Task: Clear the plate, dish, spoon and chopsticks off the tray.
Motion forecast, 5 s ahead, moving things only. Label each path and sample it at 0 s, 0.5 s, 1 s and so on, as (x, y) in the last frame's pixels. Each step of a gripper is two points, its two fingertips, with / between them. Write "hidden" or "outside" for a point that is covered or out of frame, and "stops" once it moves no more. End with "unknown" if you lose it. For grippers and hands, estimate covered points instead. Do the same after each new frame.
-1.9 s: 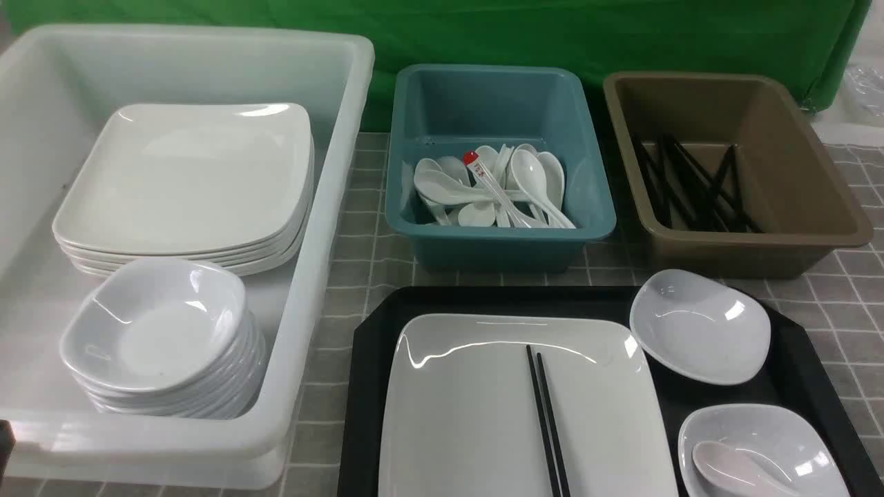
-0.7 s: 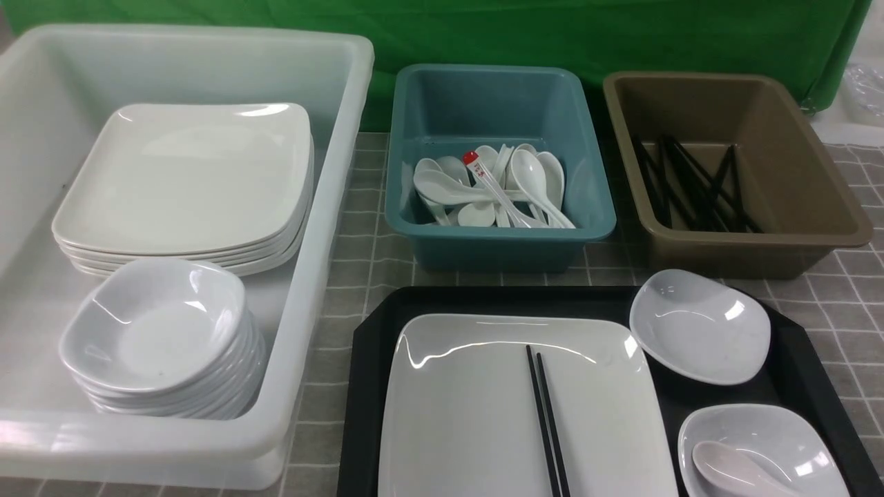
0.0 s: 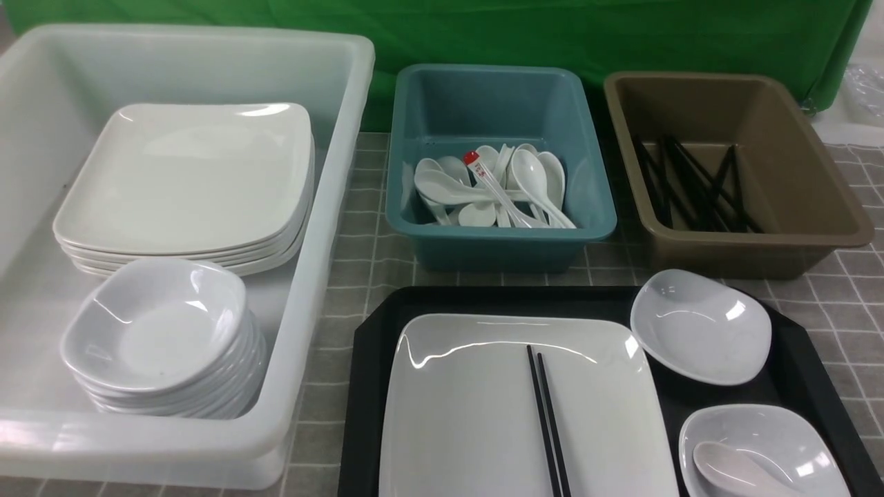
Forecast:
white soup spoon with red mark: (749, 475) (749, 475) (750, 477) (751, 478) (720, 399) (668, 264) (551, 131) (484, 168) (474, 184) stops
robot's left gripper: outside (122, 247)/(122, 247) (214, 332)/(214, 332) (373, 403)/(373, 403) (416, 431)/(416, 431) (471, 284)/(471, 284) (369, 199)/(369, 199) (378, 240)/(379, 240) (347, 362)/(347, 362) stops
robot's right gripper: outside outside (782, 478)/(809, 456) outside/(818, 464) outside/(797, 483) (675, 325)/(696, 316) (515, 100)/(534, 99) (534, 131)/(575, 124) (553, 419)/(599, 394) (526, 463)/(582, 438) (541, 454)/(555, 448)

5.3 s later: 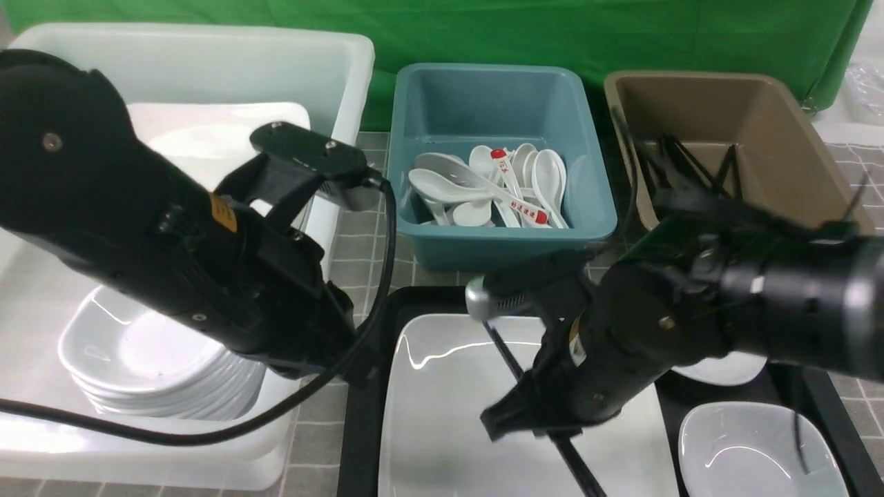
pair of black chopsticks: (547, 418) (662, 247) (748, 125) (724, 185) stops
small white dish: (761, 461) (761, 461) (761, 461) (761, 461) (761, 461) (761, 461) (761, 461) (762, 439) (646, 290) (335, 191) (137, 260)
robot's left gripper: (355, 358)/(355, 358) (444, 198)/(444, 198) (481, 207)/(481, 207) (468, 292)/(468, 292) (438, 315)/(439, 315) (464, 370)/(464, 370) (459, 370)/(459, 370) (448, 375)/(448, 376) (384, 218)/(384, 218) (25, 156)/(25, 156) outside
robot's right gripper: (536, 428)/(550, 422) (628, 170)/(642, 169) (751, 51)/(764, 52) (741, 132)/(774, 134) (709, 471)/(716, 466) outside/(727, 493) outside outside/(729, 496) (705, 250)/(713, 244) (259, 197)/(265, 190) (131, 287)/(141, 277)

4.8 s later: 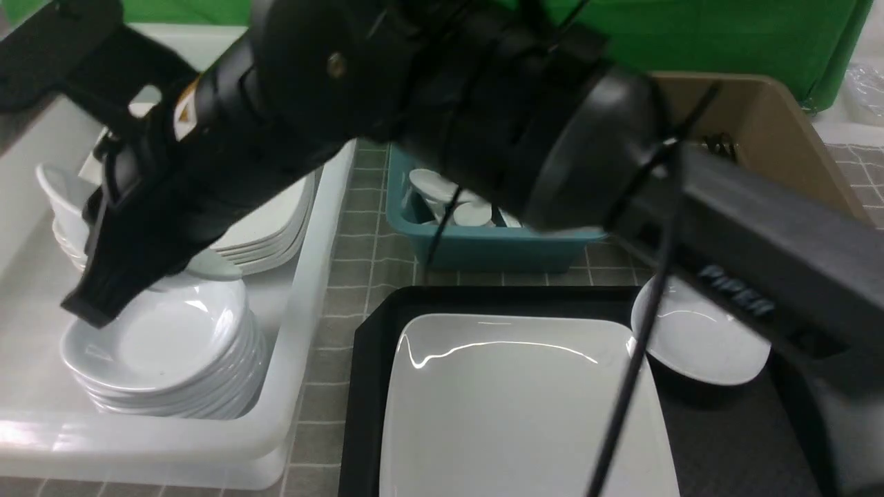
small white dish: (133, 228) (144, 307) (146, 323) hidden (146, 323) stops
small white dish: (700, 327) (700, 327) (700, 327) (700, 327) (704, 331) (710, 329) (747, 345) (757, 287) (290, 174) (182, 206) (164, 274)
large white square plate: (525, 418) (525, 418) (525, 418) (525, 418) (525, 418) (525, 418) (540, 416) (546, 407) stops
black serving tray: (598, 406) (598, 406) (598, 406) (598, 406) (598, 406) (598, 406) (613, 405) stops
robot's left gripper: outside outside (142, 278)/(142, 278) (336, 409)/(336, 409) (437, 365)/(437, 365) (467, 319)/(467, 319) (497, 309)/(497, 309) (432, 237)/(432, 238) outside outside outside
robot's right gripper: (109, 250)/(116, 242) (122, 320)/(174, 276) (391, 112)/(400, 104) (715, 361)/(757, 337) (707, 394)/(746, 368) (692, 390)/(729, 364) (698, 384)/(714, 373) (735, 284)/(741, 280) (289, 169)/(298, 163) (130, 290)/(142, 279) (106, 300)/(185, 236)

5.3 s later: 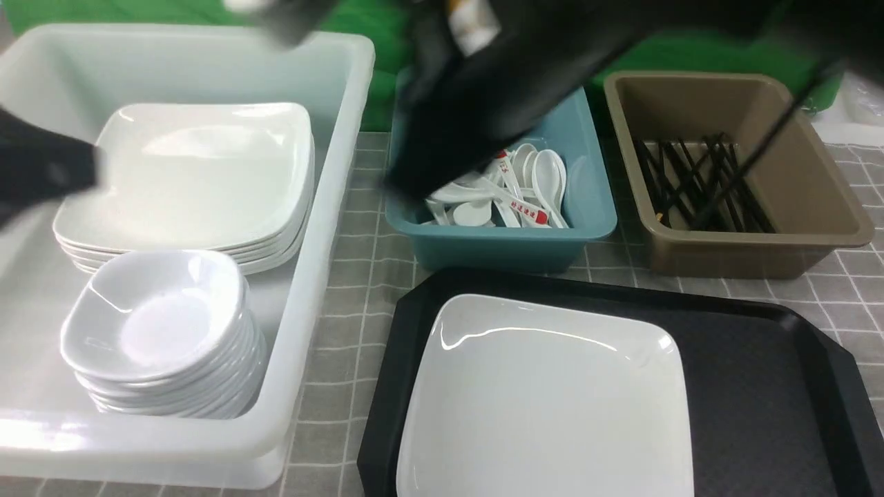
large white square plate: (546, 407) (546, 407) (546, 407) (547, 408) (578, 374) (536, 171) (420, 132) (300, 149) (180, 166) (165, 165) (156, 164)
robot's left gripper: (84, 163)/(84, 163) (366, 407)/(366, 407) (388, 336)/(389, 336) (387, 340)/(387, 340) (327, 335)/(327, 335) (119, 226)/(120, 226) (5, 197)/(5, 197) (5, 196)/(6, 196) (5, 196)/(6, 196) (5, 189)/(5, 189) outside
robot's right gripper: (413, 156)/(434, 130) (758, 234)/(765, 233) (667, 349)/(716, 351) (629, 356)/(656, 354) (674, 271)/(681, 270) outside outside (291, 16)/(297, 15) (282, 31)/(316, 17) (318, 25)/(322, 23) outside

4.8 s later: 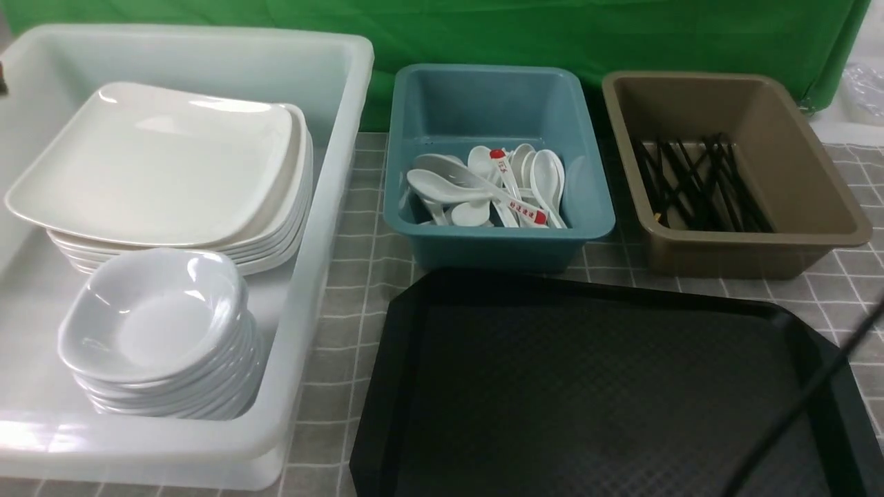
large white square plate: (156, 164) (156, 164) (160, 165) (175, 170) stops
robot's left gripper: outside (18, 187)/(18, 187) outside (42, 186)/(42, 186) (119, 113)/(119, 113) outside (188, 209)/(188, 209) (129, 274)/(129, 274) (128, 272)/(128, 272) (84, 353)/(85, 353) outside/(0, 417)
robot's right gripper: outside (650, 83)/(653, 81) (668, 66)/(671, 64) (667, 62)/(670, 60) outside outside outside outside outside outside outside

